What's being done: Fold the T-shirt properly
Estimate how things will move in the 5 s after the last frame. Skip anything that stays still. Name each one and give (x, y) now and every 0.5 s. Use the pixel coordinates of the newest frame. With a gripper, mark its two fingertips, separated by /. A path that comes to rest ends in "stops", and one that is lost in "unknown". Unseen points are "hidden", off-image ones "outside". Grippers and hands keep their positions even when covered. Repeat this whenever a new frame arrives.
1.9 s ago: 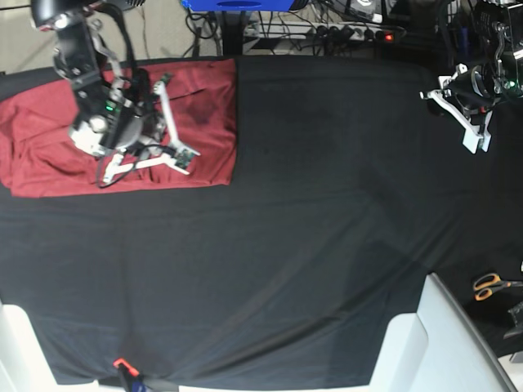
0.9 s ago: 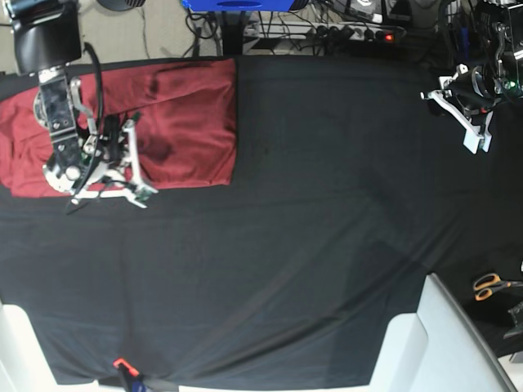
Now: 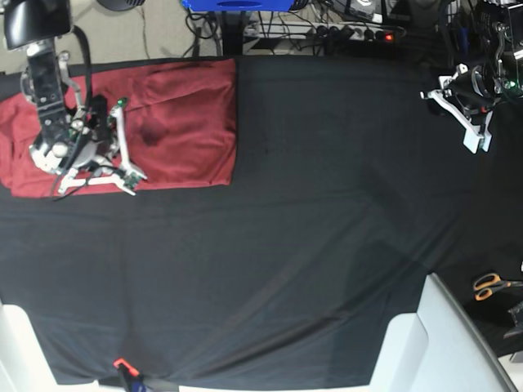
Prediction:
robot's right gripper: (119, 154)/(118, 155) (126, 146)/(125, 147) (126, 122)/(125, 123) (122, 126)/(122, 127) (9, 194)/outside (4, 179)/outside outside (5, 157)/outside (25, 151)/(13, 132) (37, 155)/(24, 137) (42, 149)/(32, 137)

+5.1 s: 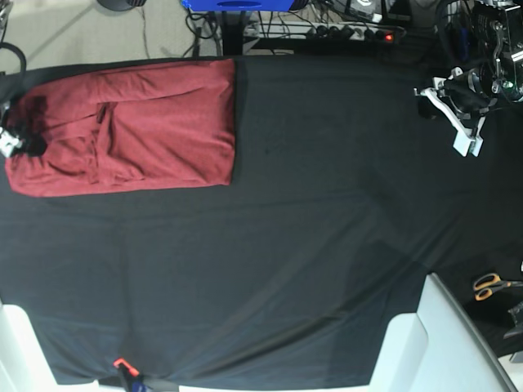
red T-shirt: (125, 130) (127, 129) (141, 128) (154, 126) (166, 125) (171, 125) (174, 125) (178, 126) stops
robot's right gripper: (43, 146)/(32, 135) (42, 134)/(40, 133) (54, 137)/(52, 136) (76, 153)/(73, 154) (152, 145)/(149, 146) (171, 150)/(169, 151) (189, 133)/(186, 134) (205, 125)/(202, 126) (216, 136)/(213, 137) (198, 147)/(195, 148) (215, 134)/(195, 140)

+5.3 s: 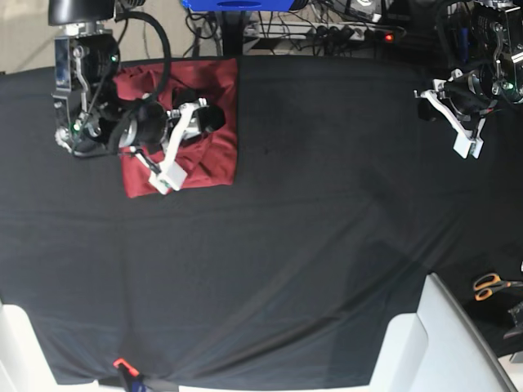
robot's right gripper: (220, 128)/(200, 135) (246, 117)/(228, 127) (161, 154)/(160, 153) (147, 136)/(147, 136) (134, 137)/(134, 137) (141, 131)/(141, 131) (167, 140)/(167, 140) (188, 152)/(187, 152) (211, 181)/(211, 181) (175, 150)/(174, 150) (188, 116)/(188, 116)

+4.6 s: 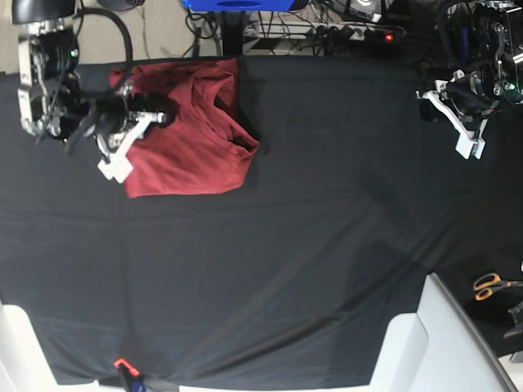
robot's left gripper: (425, 118)/(425, 118) (425, 118)/(425, 118) (426, 118)/(425, 118) (426, 119)/(426, 119) (425, 117)/(425, 117) (425, 116)/(425, 116) (425, 117)/(425, 117) (427, 122)/(427, 122) (419, 122)/(419, 122) (383, 128)/(382, 128) (345, 151)/(317, 129)
robot's right gripper: (170, 127)/(170, 127) (205, 106)/(205, 106) (238, 75)/(237, 75) (183, 136)/(182, 136) (163, 169)/(162, 169) (125, 187)/(124, 187) (108, 187)/(108, 187) (115, 112)/(115, 112) (126, 94)/(126, 94) (123, 118)/(122, 118) (91, 123)/(90, 123)

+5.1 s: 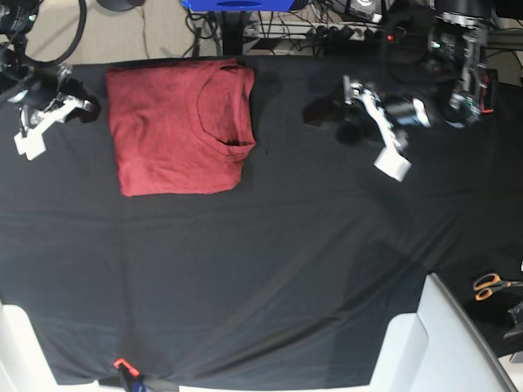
red T-shirt: (181, 127) (181, 127) (179, 127) (178, 127) (177, 128) (185, 129) (216, 135) (230, 149) (222, 165) (214, 181) (195, 172)
robot's left gripper: (340, 141)/(310, 123) (288, 115)/(259, 103) (245, 120)/(217, 110) (224, 128)/(195, 111) (205, 128)/(178, 107) (199, 110)/(195, 107) (251, 144)/(249, 139) (277, 219)/(278, 212) (224, 212)/(228, 207) (213, 212)/(218, 208) (173, 196)/(176, 190)
robot's right gripper: (92, 122)/(92, 122) (89, 126)/(89, 125) (90, 124)/(90, 124) (96, 107)/(96, 107) (96, 108)/(96, 108) (72, 110)/(72, 110) (73, 107)/(73, 107) (74, 103)/(74, 103) stops

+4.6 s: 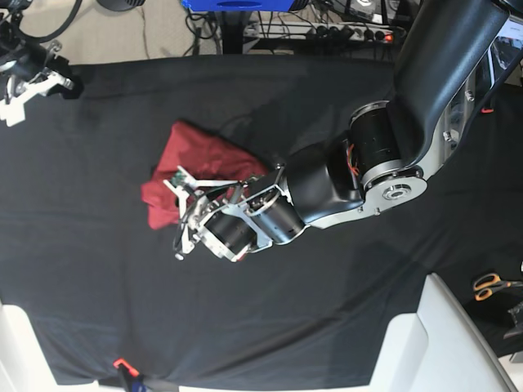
red T-shirt: (212, 185) (191, 169) (176, 159) (189, 171) (211, 190) (224, 199) (222, 202) (221, 206) (221, 209) (219, 213) (217, 214)
robot's left gripper: (207, 207)/(212, 203) (175, 184)/(179, 179) (158, 167)/(163, 163) (183, 215)/(186, 208) (221, 208)/(221, 202) (234, 218)/(231, 213) (234, 221)/(232, 216) (233, 230)/(230, 226) (239, 232)/(235, 228) (228, 233)/(224, 228) (226, 234)/(223, 229)
robot's right gripper: (73, 99)/(73, 99) (73, 101)/(73, 101) (76, 99)/(76, 99) (78, 99)/(78, 99) (78, 101)/(78, 101) (78, 100)/(78, 100) (79, 97)/(79, 97) (78, 97)/(78, 97) (79, 98)/(79, 98) (115, 114)/(114, 114) (166, 157)/(156, 141)

